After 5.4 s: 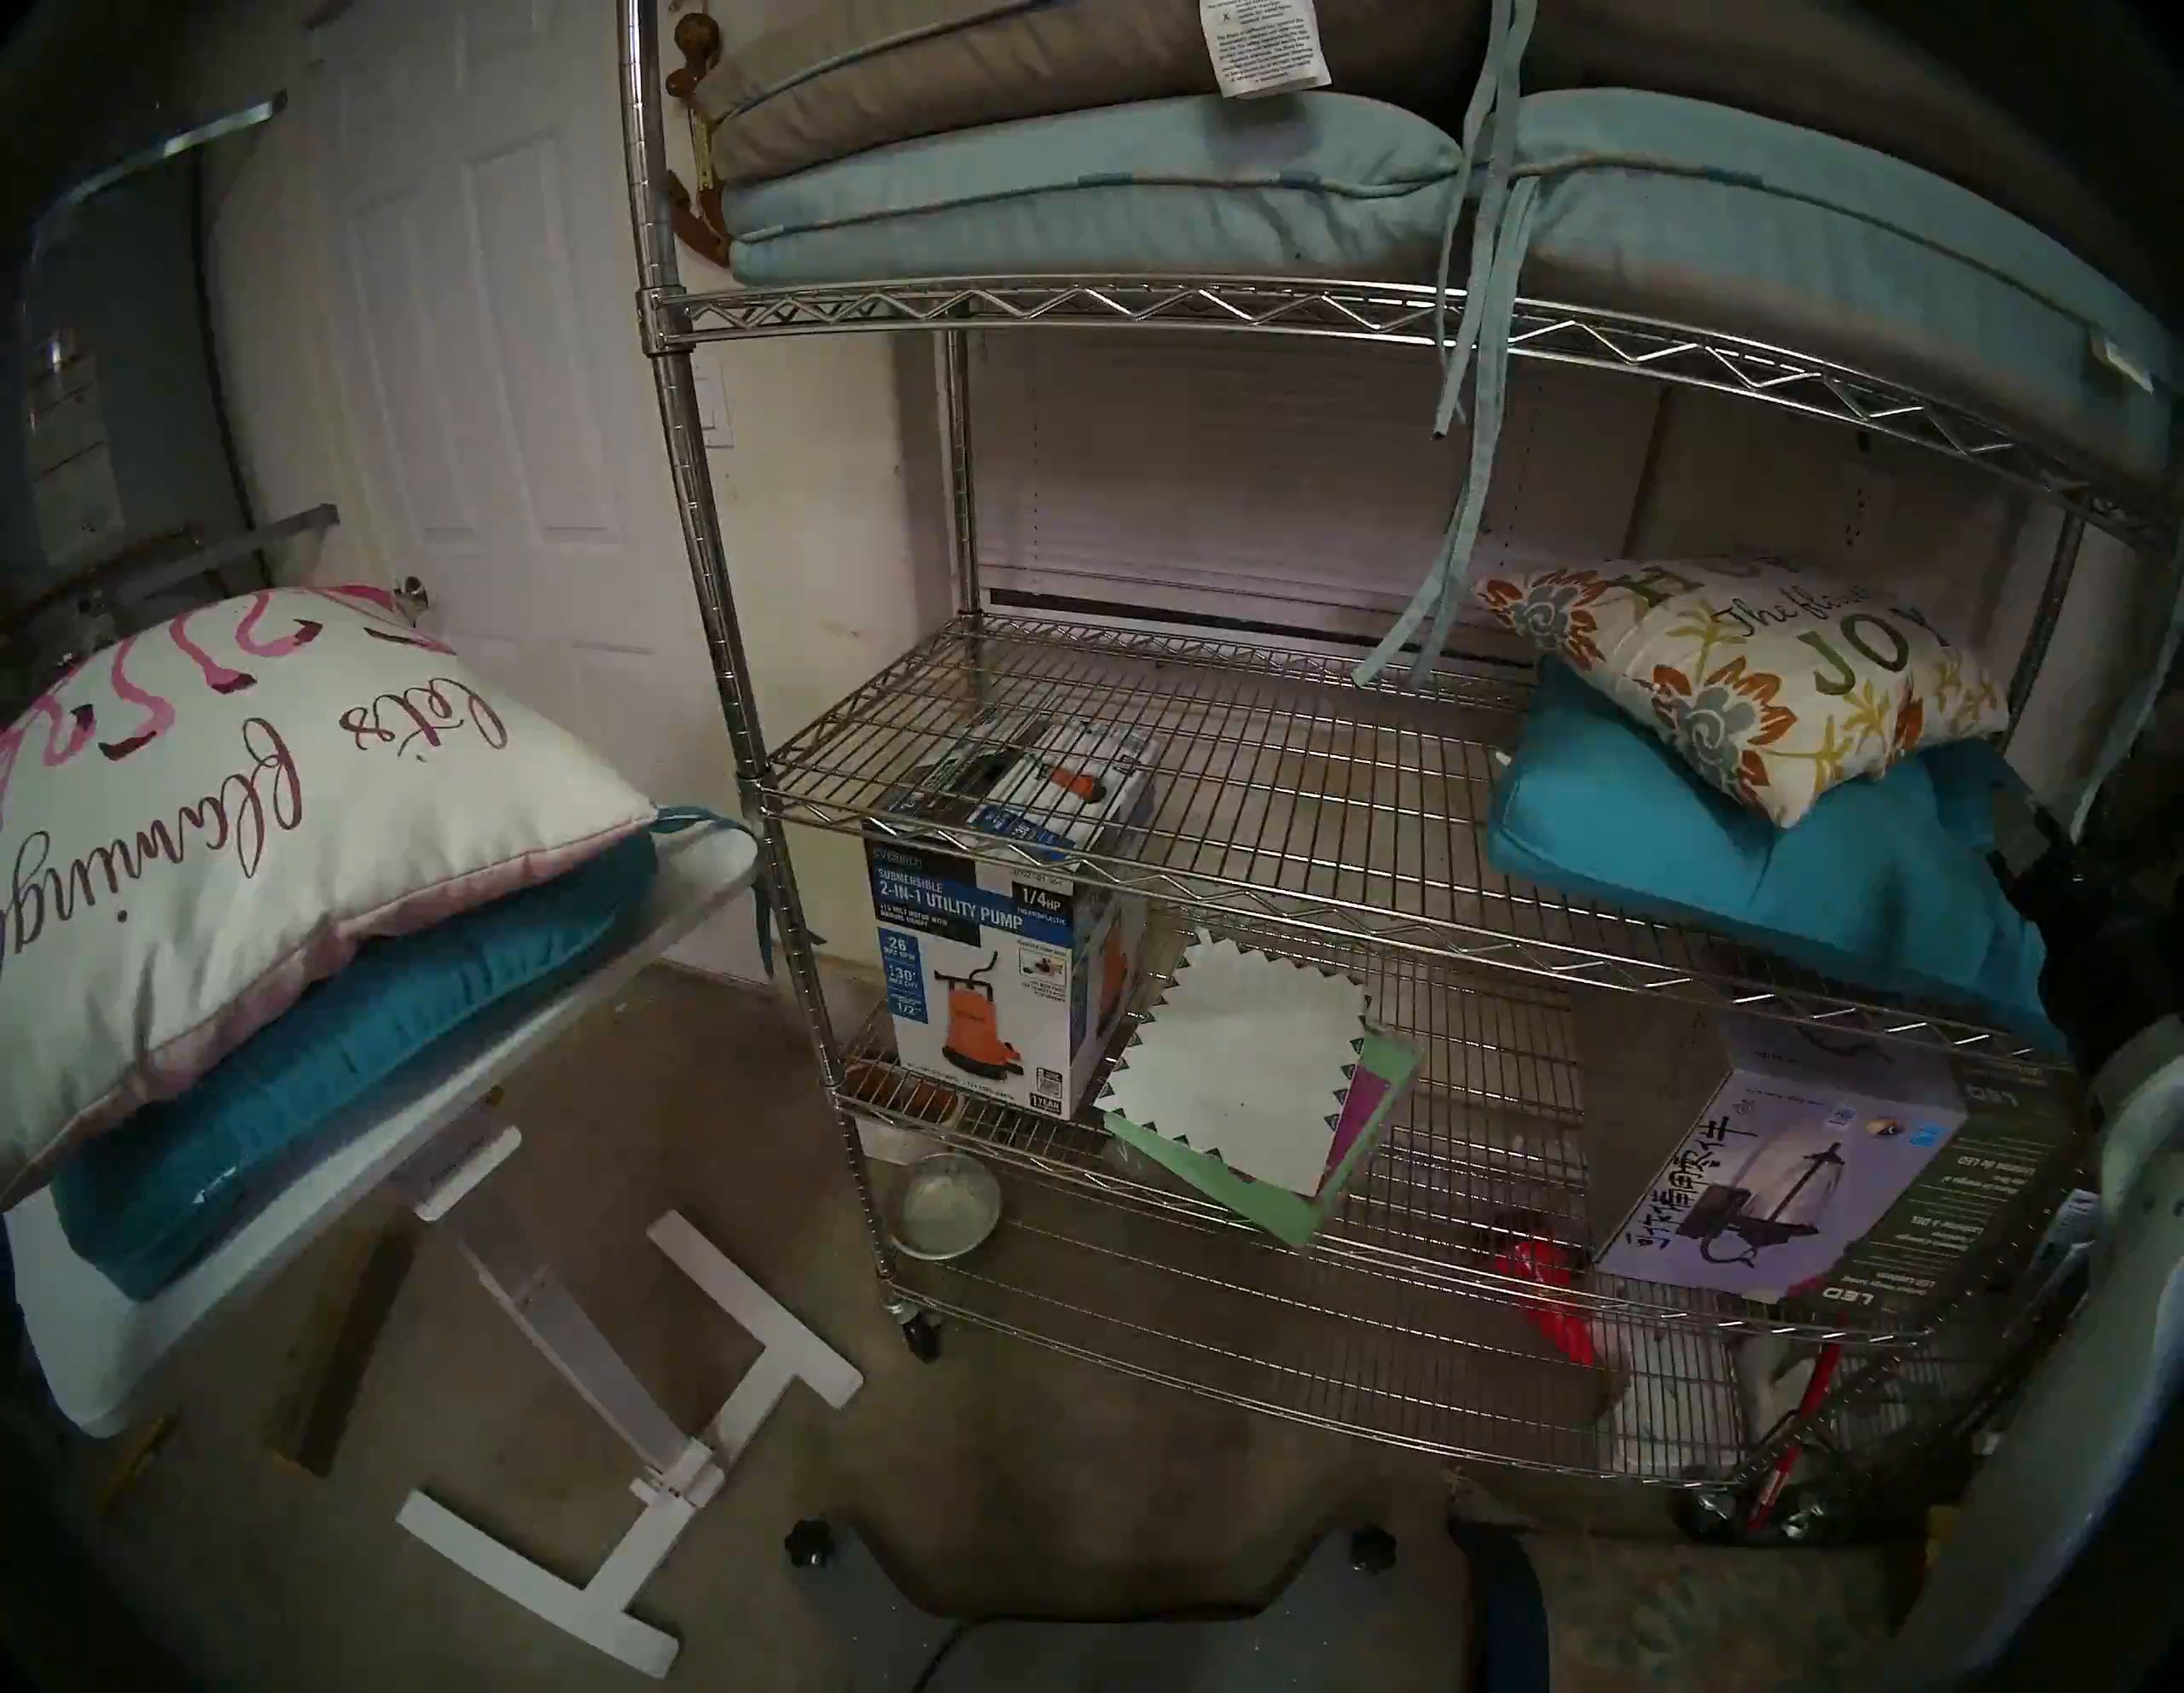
robot's right gripper: (2033, 858)/(1993, 789) (2033, 858)/(1993, 789) (2033, 858)/(1993, 789) (2033, 858)/(1993, 789) (2033, 858)/(1993, 789) (2024, 859)/(1980, 791) (1937, 841)/(1887, 780) (1803, 816)/(1765, 766) (1655, 793)/(1630, 754) (1501, 793)/(1485, 762) (1314, 821)/(1302, 793)

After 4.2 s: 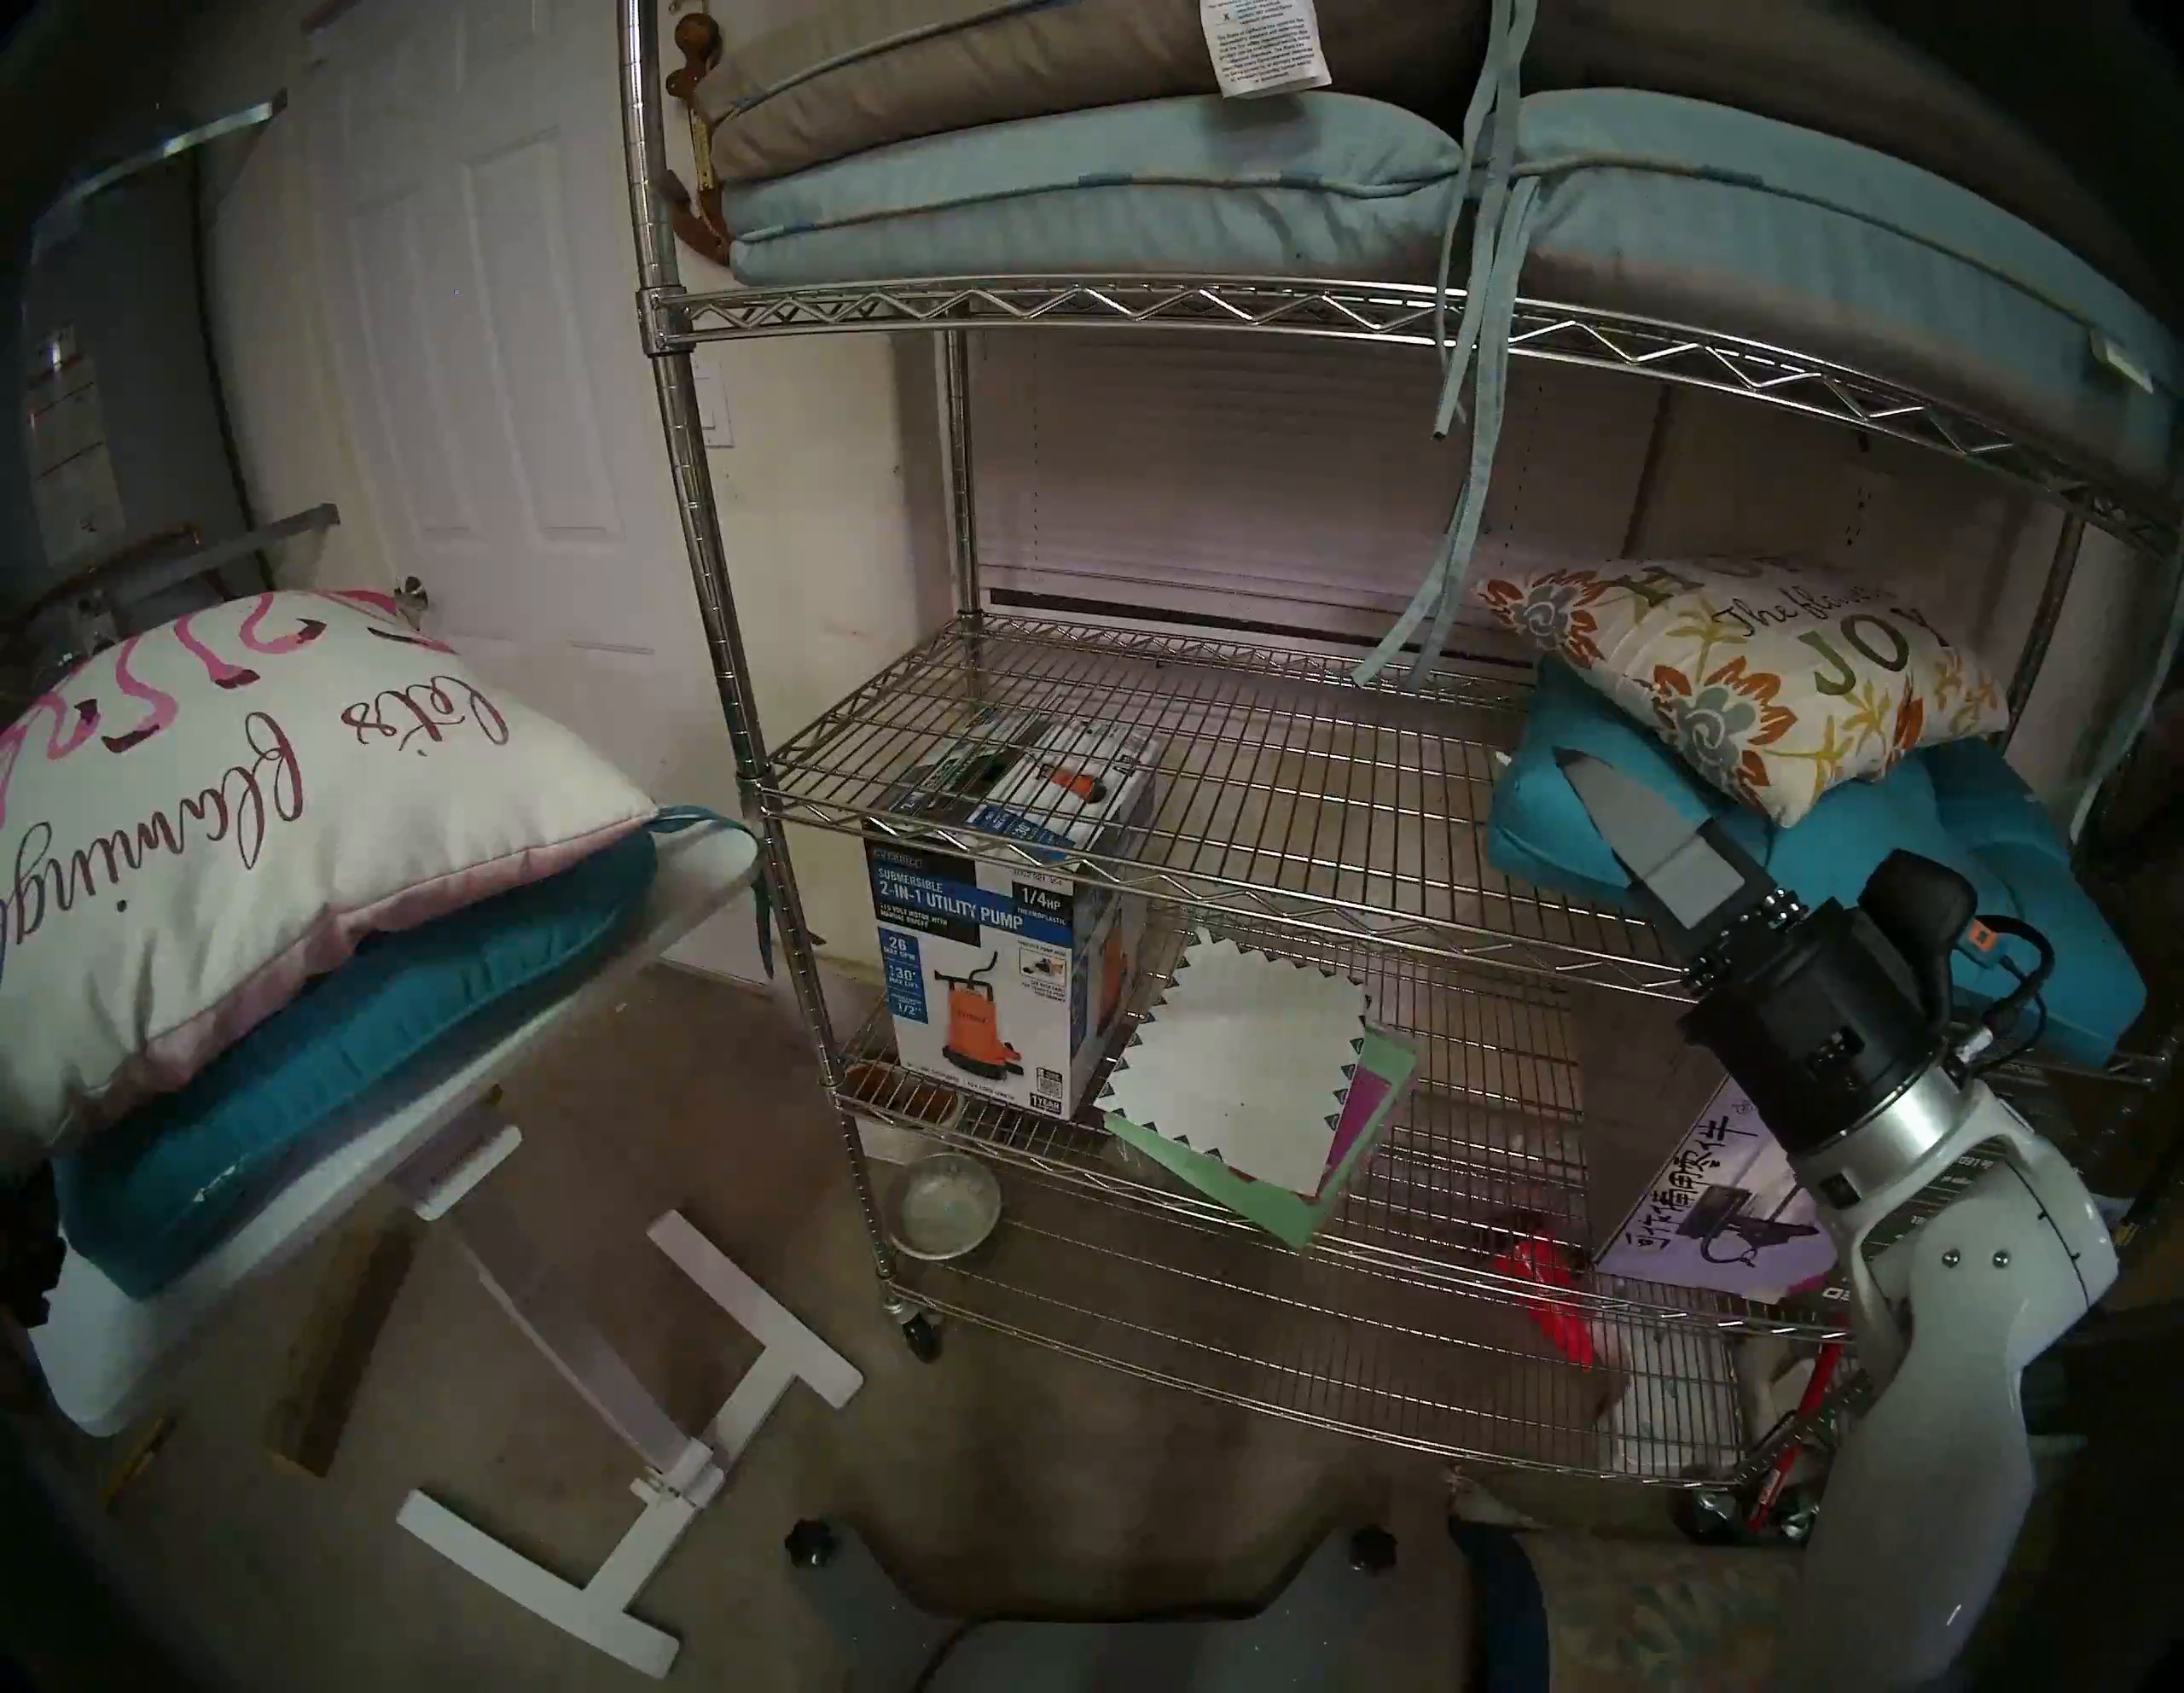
robot's right gripper: (1598, 790)/(1577, 754) (1433, 802)/(1420, 772) (1229, 834)/(1217, 809) (1032, 915)/(996, 903) (887, 973)/(802, 984) (820, 950)/(692, 978) (753, 915)/(593, 955) (685, 928)/(524, 969) (610, 904)/(443, 941) (532, 892)/(364, 919) (511, 931)/(361, 920)

